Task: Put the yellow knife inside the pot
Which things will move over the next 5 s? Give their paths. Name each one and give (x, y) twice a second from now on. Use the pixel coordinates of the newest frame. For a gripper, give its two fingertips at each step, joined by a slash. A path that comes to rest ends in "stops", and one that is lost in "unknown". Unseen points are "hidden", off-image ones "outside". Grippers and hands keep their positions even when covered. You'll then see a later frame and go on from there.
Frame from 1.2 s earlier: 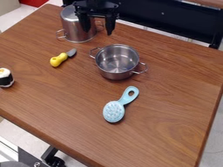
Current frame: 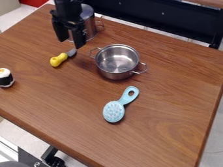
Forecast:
yellow-handled toy knife: (63, 58) (63, 58) (63, 58) (63, 58) (63, 58) (65, 50) (71, 36) (90, 38) (112, 52) (120, 51) (118, 58)
black robot gripper: (62, 41)/(79, 48) (51, 48)/(68, 57) (47, 56)/(64, 63) (54, 58)/(67, 65) (57, 59)/(66, 64) (59, 51)/(66, 55) (64, 37)/(73, 41) (82, 40)/(91, 44) (105, 54)/(113, 58) (112, 53)/(121, 58) (110, 59)/(120, 64)

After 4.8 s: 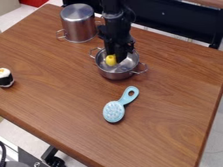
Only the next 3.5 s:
yellow-handled toy knife: (119, 55) (117, 61) (117, 64) stops
black robot gripper: (111, 58)/(120, 62) (109, 62)/(119, 67) (104, 60)/(123, 69) (103, 53)/(123, 62) (103, 49)/(118, 59) (105, 63)/(113, 76) (108, 77)/(108, 94) (123, 97)/(124, 115)

